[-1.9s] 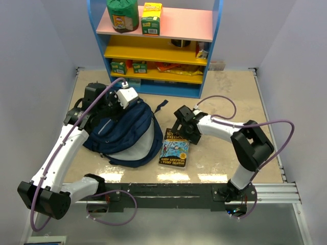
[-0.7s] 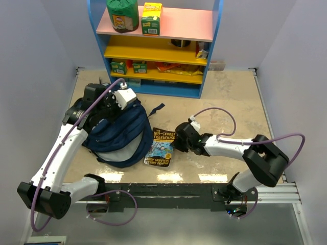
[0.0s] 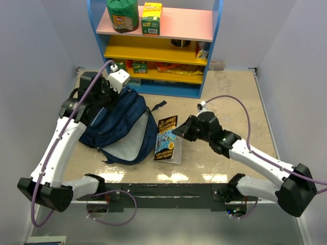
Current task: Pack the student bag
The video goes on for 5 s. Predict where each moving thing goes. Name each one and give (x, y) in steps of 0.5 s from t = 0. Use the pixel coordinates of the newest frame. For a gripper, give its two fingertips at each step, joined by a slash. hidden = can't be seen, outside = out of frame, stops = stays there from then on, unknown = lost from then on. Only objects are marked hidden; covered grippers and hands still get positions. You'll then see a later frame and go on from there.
navy blue backpack: (119, 125) (120, 126) (122, 126) (123, 127) (124, 128) (124, 128) (124, 128) (125, 130) (125, 131) (125, 131) (132, 130)
Treehouse paperback book: (168, 139) (156, 133) (145, 131) (141, 138) (138, 138) (131, 132) (126, 125) hidden hidden hidden hidden
robot's left gripper: (116, 98)/(116, 98) (118, 98)/(118, 98) (122, 98)/(122, 98) (122, 98)/(122, 98) (123, 99)/(123, 99) (123, 99)/(123, 99) (125, 102)/(125, 102) (132, 106)/(135, 109) (144, 135)/(145, 138) (154, 126)/(155, 128) (150, 108)/(152, 115)
robot's right gripper: (173, 132)/(173, 132) (167, 117)/(167, 117) (155, 125)/(155, 125) (157, 140)/(157, 141) (150, 135)/(150, 135) (135, 121)/(135, 121) (127, 121)/(128, 122) (155, 134)/(164, 139) (164, 151)/(171, 153) (154, 166)/(163, 167) (184, 131)/(185, 131)

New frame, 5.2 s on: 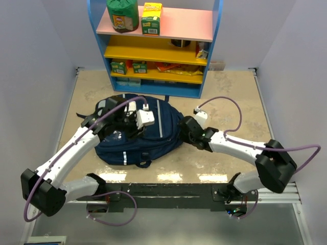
robot's left gripper: (142, 127)/(144, 134) (138, 132)/(140, 142) (136, 135)/(136, 150) (138, 133)/(138, 148) (136, 132)/(136, 133) (135, 134)/(135, 135) (135, 134)/(135, 136) (134, 135)/(135, 136) (134, 135)/(135, 136) (134, 131)/(135, 141) (147, 136)/(148, 149)
robot's right gripper: (179, 134)/(186, 136) (162, 158)/(175, 158) (155, 163)/(169, 163) (155, 164)/(169, 164) (156, 162)/(168, 162) (150, 152)/(159, 151) (151, 149)/(159, 148) (152, 148)/(154, 148) (159, 148)/(161, 147) (168, 145)/(169, 145) (168, 146)/(169, 146)

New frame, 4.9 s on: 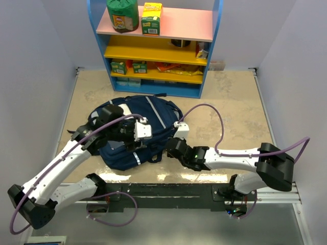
navy blue backpack: (133, 131) (134, 131) (134, 130) (134, 130) (134, 130) (134, 130) (136, 132) (138, 134) (139, 135) (139, 135) (131, 132)
robot's left gripper: (145, 133)/(147, 146) (156, 142)/(156, 156) (157, 143)/(157, 155) (155, 147)/(155, 147) (154, 146)/(154, 146) (152, 150)/(152, 150) (156, 153)/(156, 157) (164, 153)/(163, 160) (165, 154)/(165, 154) (155, 158)/(155, 158) (140, 160)/(140, 160)
robot's right gripper: (168, 146)/(168, 146) (170, 151)/(178, 151) (173, 151)/(181, 151) (167, 151)/(174, 150) (164, 152)/(170, 150) (163, 149)/(163, 149) (167, 155)/(167, 155) (167, 157)/(167, 157) (169, 158)/(169, 158) (176, 152)/(176, 152) (177, 143)/(177, 143)

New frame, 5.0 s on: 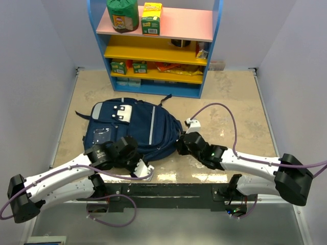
navy blue backpack: (131, 132) (135, 133) (135, 133) (135, 134) (135, 134) (130, 135) (126, 135) (134, 134) (147, 135) (146, 137) (145, 138)
robot's left gripper: (140, 160)/(140, 160) (158, 135)/(156, 157) (168, 142)/(168, 161) (176, 145)/(174, 160) (174, 152)/(174, 153) (159, 161)/(159, 161) (147, 167)/(147, 167) (146, 165)/(146, 165) (142, 164)/(136, 172) (164, 148)/(158, 168) (161, 164)/(161, 164)
robot's right gripper: (177, 143)/(177, 143) (178, 148)/(178, 148) (178, 148)/(178, 148) (178, 149)/(178, 149) (178, 151)/(178, 151) (171, 153)/(171, 153) (173, 144)/(173, 144) (181, 128)/(181, 128) (189, 144)/(189, 144) (175, 157)/(175, 157) (169, 161)/(169, 161)

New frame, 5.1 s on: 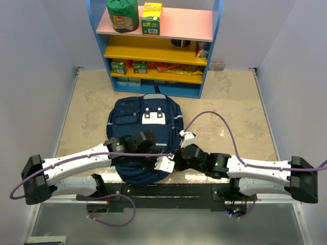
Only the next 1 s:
robot's left gripper: (161, 164)/(161, 164) (159, 166)/(159, 166) (159, 159)/(151, 175)
robot's right gripper: (169, 162)/(169, 162) (179, 150)/(179, 150) (177, 141)/(182, 141)

